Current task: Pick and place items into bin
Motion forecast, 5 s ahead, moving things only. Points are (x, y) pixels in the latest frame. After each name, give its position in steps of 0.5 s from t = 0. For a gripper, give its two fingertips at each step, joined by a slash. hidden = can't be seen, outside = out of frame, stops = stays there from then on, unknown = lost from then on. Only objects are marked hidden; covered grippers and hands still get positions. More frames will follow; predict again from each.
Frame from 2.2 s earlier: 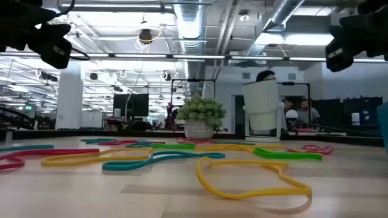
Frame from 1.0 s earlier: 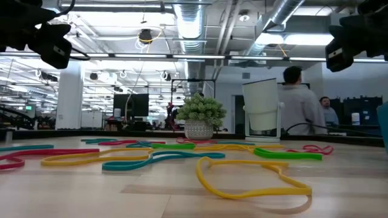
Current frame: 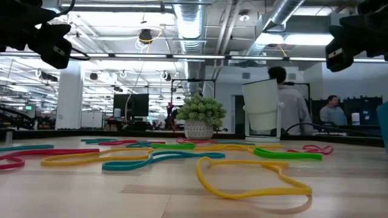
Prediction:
robot's left gripper: (68, 28)/(55, 17) (68, 28)/(55, 17) (82, 38)/(74, 29) (89, 48)/(84, 39) (92, 51)/(89, 43) (92, 51)/(89, 43) (91, 47)/(87, 38) (93, 30)/(91, 23) (88, 46)/(87, 40) (87, 57)/(85, 51) (87, 57)/(85, 52)
robot's right gripper: (341, 23)/(331, 29) (338, 19)/(329, 25) outside/(328, 4) outside outside outside (314, 16)/(310, 22) (290, 20)/(289, 24) (248, 58)/(249, 61) (224, 96)/(224, 96) (232, 126)/(233, 125)

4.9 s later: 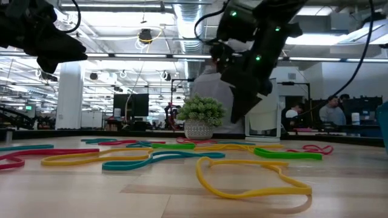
teal rubber band: (234, 144) (234, 144) (234, 144) (234, 143) (233, 142) (240, 131) (285, 103) (331, 74) (358, 57) hidden hidden
robot's left gripper: (87, 57)/(85, 51) (86, 58)/(85, 53) (86, 59)/(85, 53) (86, 59)/(85, 53) (86, 59)/(85, 53) (86, 59)/(85, 53) (86, 59)/(85, 53) (86, 59)/(85, 53) (84, 64)/(83, 59) (82, 71)/(80, 68) (82, 71)/(80, 67)
robot's right gripper: (232, 123)/(233, 122) (229, 135)/(230, 134) (231, 142)/(233, 141) (227, 143)/(229, 142) (227, 144)/(227, 144) (224, 122)/(224, 122) (250, 93)/(250, 93) (329, 68)/(329, 68) outside outside outside

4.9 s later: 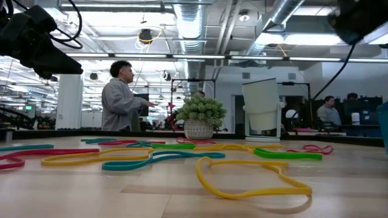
robot's left gripper: (82, 71)/(80, 67) (82, 71)/(80, 67) (82, 71)/(80, 67) (82, 71)/(80, 67) (82, 71)/(80, 67) (82, 71)/(80, 67) (82, 71)/(80, 67) (82, 70)/(81, 67) (87, 58)/(89, 55) (86, 58)/(89, 53) (92, 16)/(91, 8)
robot's right gripper: outside outside outside outside outside outside outside outside (309, 40)/(312, 41) (261, 49)/(264, 49) (274, 20)/(276, 20)

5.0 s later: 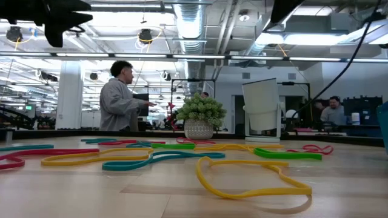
robot's left gripper: (92, 16)/(91, 8) (94, 10)/(94, 3) (98, 24)/(99, 19) (98, 32)/(100, 28) (106, 47)/(108, 44) (119, 57)/(122, 55) (120, 58)/(123, 56) (119, 58)/(122, 57) (116, 62)/(119, 61) stops
robot's right gripper: (274, 20)/(276, 20) (265, 61)/(267, 62) (254, 85)/(256, 86) (267, 76)/(268, 77) (268, 69)/(268, 71) (262, 82)/(263, 83) (259, 81)/(260, 83) stops

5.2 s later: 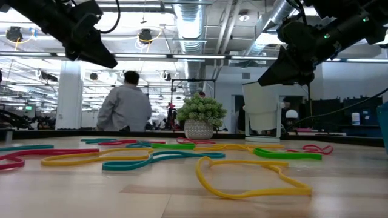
robot's left gripper: (114, 66)/(117, 65) (117, 86)/(119, 85) (125, 88)/(128, 89) (114, 83)/(117, 83) (112, 78)/(115, 78) (113, 77)/(116, 77) (115, 81)/(118, 81) (120, 90)/(123, 91) (122, 88)/(125, 88) (127, 84)/(130, 85) (127, 85)/(129, 85)

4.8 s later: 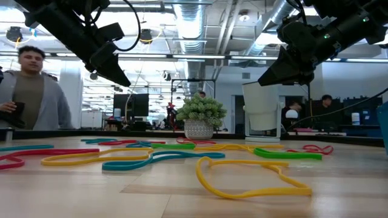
robot's left gripper: (127, 84)/(130, 85) (126, 85)/(129, 85) (127, 87)/(129, 86) (126, 90)/(128, 89) (133, 110)/(136, 111) (136, 114)/(138, 114) stops

